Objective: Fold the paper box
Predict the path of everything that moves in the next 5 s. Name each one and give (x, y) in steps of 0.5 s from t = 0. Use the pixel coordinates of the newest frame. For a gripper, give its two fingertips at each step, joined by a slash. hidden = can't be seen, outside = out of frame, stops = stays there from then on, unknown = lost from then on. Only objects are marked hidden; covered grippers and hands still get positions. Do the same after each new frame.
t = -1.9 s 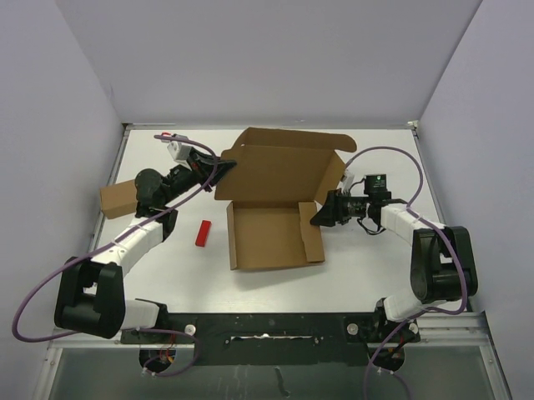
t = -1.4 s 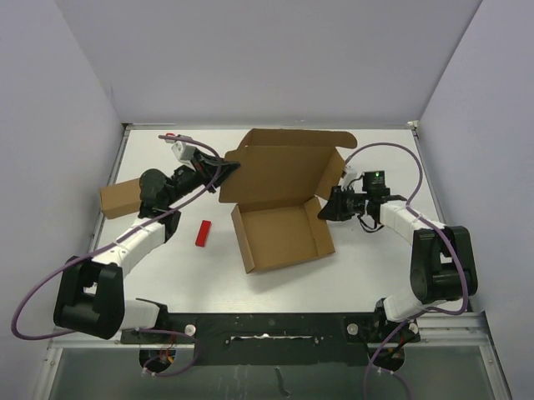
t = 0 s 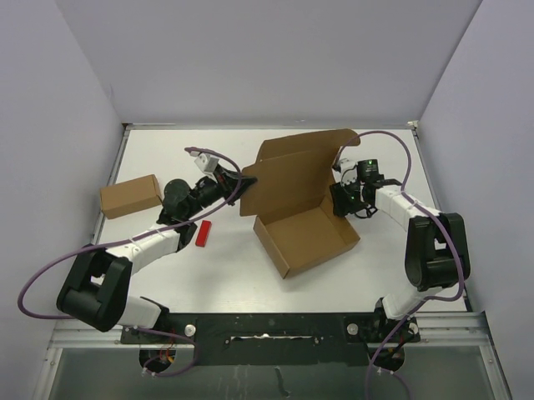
large brown cardboard box: (300, 201) (298, 201) (296, 202) (306, 202) (308, 206) (304, 207) (305, 207) stops
robot's left gripper: (257, 177)/(257, 178) (252, 170)/(253, 170) (253, 169)/(254, 170) (262, 184)/(263, 184) (263, 191)/(264, 192) (258, 187)/(259, 188) (266, 191)/(267, 191) stops
robot's right gripper: (334, 213)/(345, 209) (326, 221)/(337, 215) (328, 224)/(329, 223) (347, 208)/(350, 207) (349, 214)/(358, 209) (341, 224)/(356, 213) (333, 230)/(347, 216) (336, 229)/(350, 215) (344, 219)/(360, 205) (336, 228)/(349, 211) (341, 222)/(349, 214)

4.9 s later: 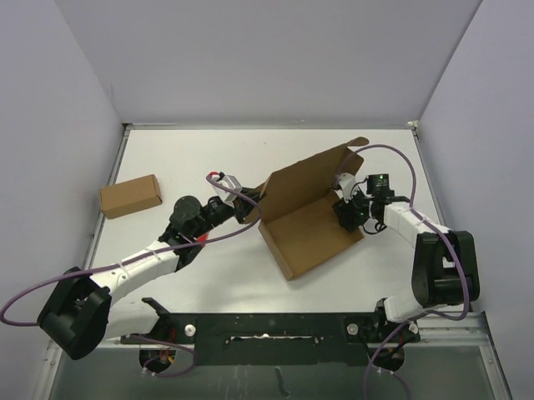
large brown cardboard box: (308, 208) (310, 208) (307, 207) (300, 202) (296, 194) (295, 200) (295, 207) stops
small red block: (203, 233) (203, 233) (203, 233) (203, 233) (203, 233) (203, 233) (203, 233) (203, 233) (203, 233) (224, 225) (269, 220)
robot's left gripper: (265, 191)/(266, 192) (267, 192)/(267, 193) (266, 191)/(267, 192) (254, 176)/(255, 177) (226, 170)/(243, 177) (198, 201)/(217, 203) (194, 217)/(208, 218) (194, 234)/(210, 236) (199, 238)/(206, 239) (220, 223)/(226, 225) (270, 229)/(276, 231)
robot's right gripper: (341, 223)/(351, 212) (344, 217)/(346, 215) (335, 223)/(350, 208) (345, 220)/(360, 200) (332, 210)/(344, 191) (330, 213)/(341, 196) (331, 213)/(343, 197) (332, 213)/(343, 197) (332, 212)/(343, 197) (333, 213)/(344, 197) (336, 212)/(348, 197)

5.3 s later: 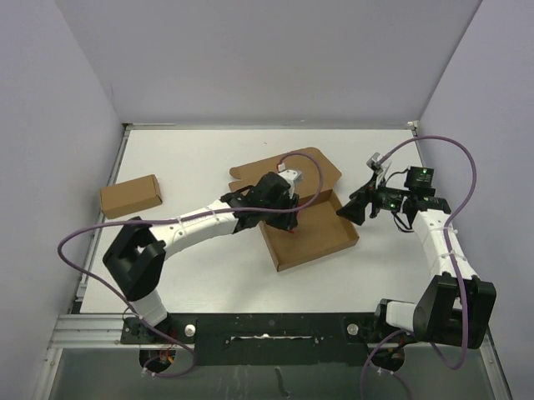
large brown cardboard box: (295, 207) (295, 207) (295, 207) (295, 207) (295, 207) (295, 207) (295, 207) (295, 207) (292, 206) (291, 209) (293, 220)
small red block: (295, 220) (300, 221) (302, 224) (303, 226) (303, 226) (303, 226) (303, 226) (302, 227) (296, 237) (291, 247) (291, 260)
robot's left gripper: (288, 221)/(295, 224) (297, 224)/(304, 227) (295, 222)/(309, 228) (267, 201)/(290, 213) (219, 201)/(235, 193) (228, 198)/(233, 186) (230, 191)/(233, 184) (233, 184)/(233, 183) (231, 181)/(231, 180) (235, 175)/(235, 176) (237, 188)/(238, 188)
robot's right gripper: (337, 211)/(349, 196) (339, 210)/(351, 196) (340, 210)/(353, 196) (343, 208)/(356, 193) (344, 192)/(357, 178) (340, 202)/(351, 191) (340, 201)/(351, 190) (341, 201)/(352, 190) (342, 201)/(354, 188) (344, 200)/(358, 184) (344, 203)/(359, 185)

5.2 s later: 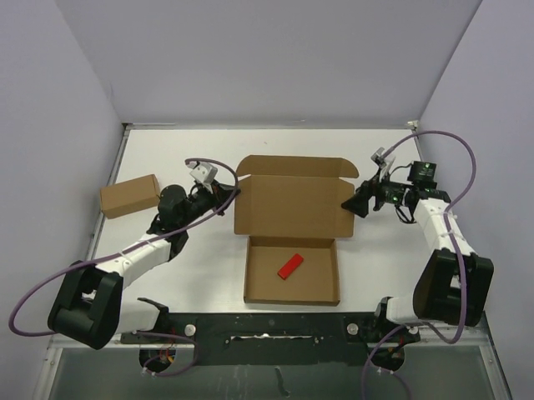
large brown cardboard box: (294, 226) (293, 227) (292, 228) (295, 227) (296, 223) (295, 210) (294, 191) (291, 179) (288, 176) (289, 179) (290, 184)
small red block: (290, 266) (288, 267) (287, 266) (293, 264) (294, 259) (293, 246) (291, 225) (290, 211) (289, 205) (288, 206) (289, 210)
robot's left gripper: (239, 189)/(240, 189) (240, 188)/(241, 189) (239, 189)/(240, 190) (227, 194)/(238, 199) (237, 188)/(244, 192) (242, 183)/(243, 184) (243, 156)/(243, 156) (245, 146)/(246, 146) (244, 141)/(246, 141) (250, 147)/(251, 147) (252, 158)/(253, 158)
robot's right gripper: (342, 205)/(355, 191) (343, 199)/(354, 189) (346, 196)/(347, 195) (348, 192)/(348, 191) (348, 192)/(348, 191) (346, 188)/(347, 187) (337, 157)/(338, 156) (331, 146)/(332, 145) (327, 139)/(328, 139) (330, 147)/(332, 147) (333, 155)/(335, 155)

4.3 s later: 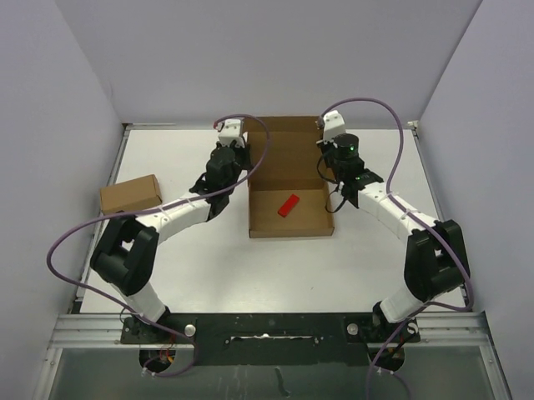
large brown cardboard box: (289, 177) (290, 183) (290, 186) (290, 188) (287, 186) (284, 184) (280, 181) (278, 185) (277, 190) (278, 196) (280, 200)
small red block: (288, 205) (288, 209) (289, 210) (289, 211) (286, 208) (282, 205) (279, 202) stops
robot's left gripper: (249, 145)/(250, 145) (252, 154)/(253, 154) (252, 162)/(253, 162) (252, 164)/(253, 164) (251, 165)/(252, 165) (249, 165)/(251, 165) (240, 160)/(241, 160) (238, 161)/(239, 161) (238, 167)/(240, 167) (239, 176)/(241, 176) (239, 185)/(240, 185)
robot's right gripper: (330, 146)/(331, 145) (332, 152)/(334, 151) (333, 159)/(336, 159) (330, 164)/(334, 162) (332, 164)/(334, 163) (326, 161)/(329, 161) (315, 150)/(317, 149) (311, 152)/(315, 151) (313, 164)/(317, 163) (315, 175)/(318, 174) (311, 184)/(317, 181)

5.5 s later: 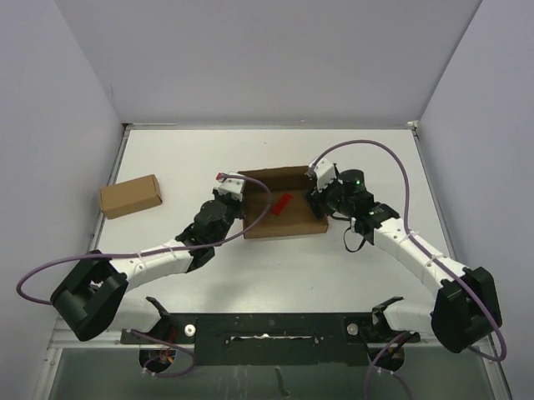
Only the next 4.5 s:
large brown cardboard box: (283, 202) (286, 208) (288, 209) (288, 210) (288, 211) (288, 212) (289, 212) (289, 213) stops
robot's left gripper: (242, 188)/(243, 189) (244, 191)/(245, 192) (244, 194)/(245, 195) (244, 197)/(245, 197) (244, 197)/(245, 197) (245, 199)/(246, 199) (241, 203)/(249, 206) (231, 211)/(245, 219) (239, 200)/(252, 204) (252, 207)/(260, 208)
robot's right gripper: (308, 203)/(322, 189) (319, 221)/(330, 199) (332, 232)/(337, 206) (330, 223)/(332, 196) (312, 208)/(313, 187) (314, 195)/(314, 192) (316, 197)/(316, 195) (316, 207)/(316, 205) (317, 222)/(317, 220) (315, 232)/(315, 230)

